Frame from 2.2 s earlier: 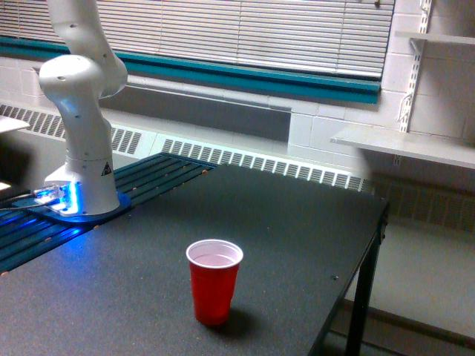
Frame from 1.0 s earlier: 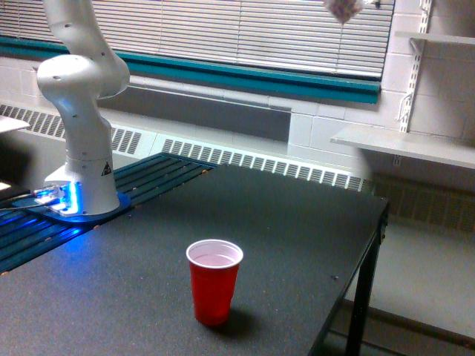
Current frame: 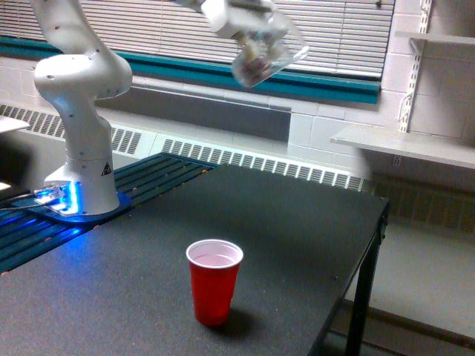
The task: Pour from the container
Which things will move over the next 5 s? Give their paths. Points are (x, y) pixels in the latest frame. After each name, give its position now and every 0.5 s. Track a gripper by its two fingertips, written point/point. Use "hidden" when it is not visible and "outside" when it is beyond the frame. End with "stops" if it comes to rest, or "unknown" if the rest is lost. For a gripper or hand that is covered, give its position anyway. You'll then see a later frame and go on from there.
clear plastic cup: (270, 50) (228, 73) (211, 90) (205, 107) (216, 124) (210, 131) (192, 126) (177, 119) (176, 118) (180, 118) (184, 116)
small red and white candies: (255, 70) (211, 92) (194, 110) (189, 125) (200, 138) (198, 145) (179, 139) (161, 132) (160, 131) (164, 132) (167, 131)
white robot gripper: (252, 57)/(276, 53) (205, 83)/(237, 76) (185, 102)/(220, 94) (178, 119)/(214, 112) (189, 136)/(226, 128) (183, 146)/(221, 133) (164, 142)/(202, 128) (149, 135)/(186, 120) (148, 133)/(185, 119) (153, 135)/(190, 119) (159, 133)/(193, 117)

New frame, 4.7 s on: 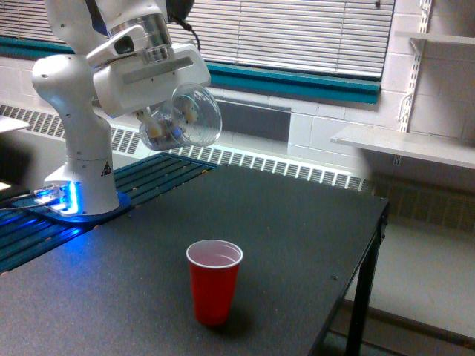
clear plastic cup: (182, 118) (186, 115) (189, 121) (191, 126) (187, 130) (182, 133) (178, 136) (172, 138) (164, 138) (159, 138) (159, 136)
small red and white candies: (165, 133) (168, 129) (171, 132) (174, 136) (169, 138) (164, 141) (159, 143) (150, 145) (142, 143) stops
white robot gripper: (155, 135)/(192, 119) (161, 132)/(194, 115) (166, 136)/(197, 119) (171, 141)/(200, 122) (167, 143)/(194, 125) (162, 145)/(188, 127) (157, 146)/(182, 129) (153, 148)/(177, 131) (146, 148)/(170, 131) (144, 147)/(167, 131) (143, 145)/(165, 129)

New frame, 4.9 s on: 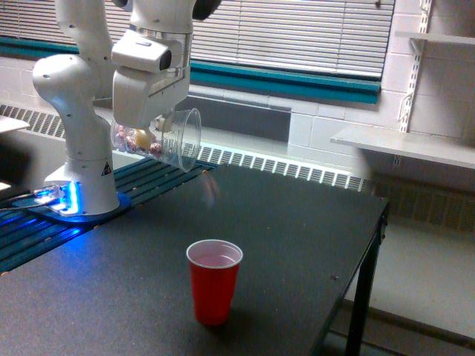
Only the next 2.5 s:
red plastic cup: (214, 281) (224, 284) stops
small red and white candies: (140, 141) (144, 142) (147, 139) (150, 137) (181, 174) (206, 203)
white robot gripper: (142, 145)/(165, 129) (145, 145)/(166, 128) (146, 141)/(165, 125) (147, 138)/(165, 122) stops

